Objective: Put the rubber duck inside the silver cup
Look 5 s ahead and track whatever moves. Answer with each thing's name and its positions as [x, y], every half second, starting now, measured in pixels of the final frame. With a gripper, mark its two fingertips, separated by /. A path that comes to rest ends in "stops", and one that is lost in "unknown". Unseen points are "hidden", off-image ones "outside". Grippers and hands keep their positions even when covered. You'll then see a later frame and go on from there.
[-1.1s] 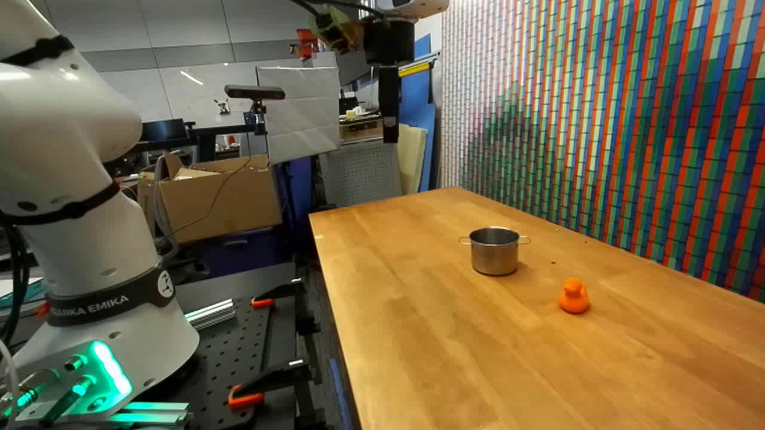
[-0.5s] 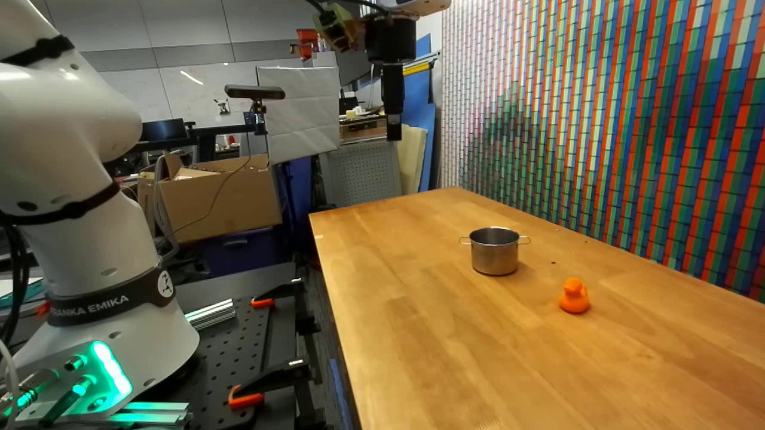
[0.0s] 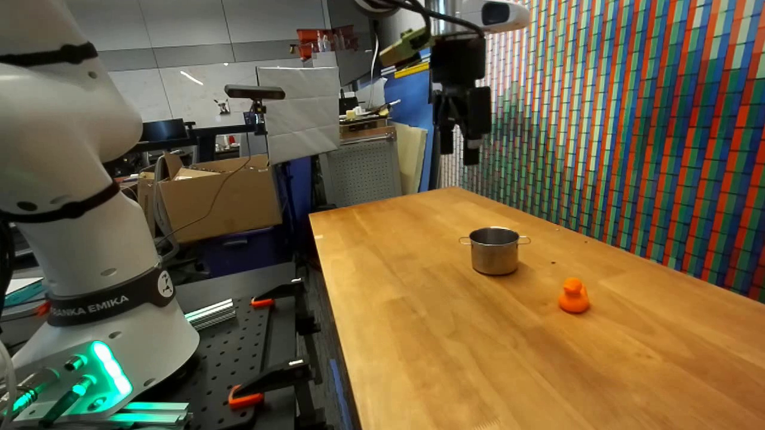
orange rubber duck: [574, 297] [574, 297] [574, 297] [574, 297] [574, 297] [580, 302] [585, 294] [568, 241] [537, 216] [501, 213] [492, 234]
gripper: [470, 164]/[447, 155] [551, 213]/[508, 199] [562, 230]/[517, 215] [609, 253]/[552, 240] [614, 292]/[559, 273] [600, 318]/[568, 302] [598, 315]/[576, 304] [587, 255]/[568, 247] [542, 218]/[527, 211] [500, 223]/[488, 215] [497, 236]/[486, 228]

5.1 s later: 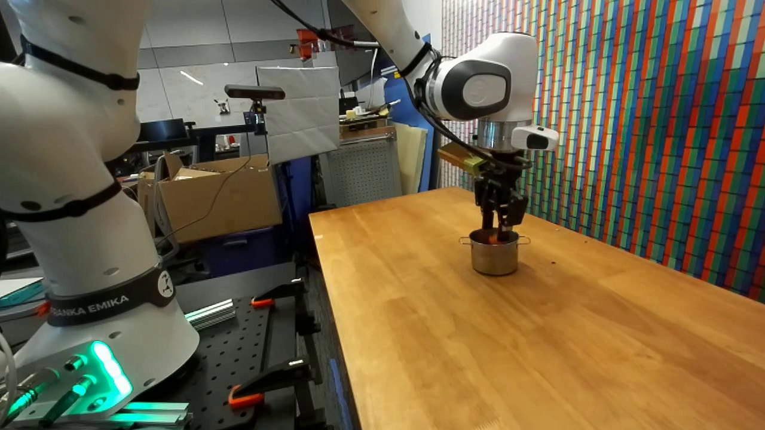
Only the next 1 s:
gripper: [502, 240]/[488, 230] [525, 227]/[498, 211] [560, 196]/[525, 186]

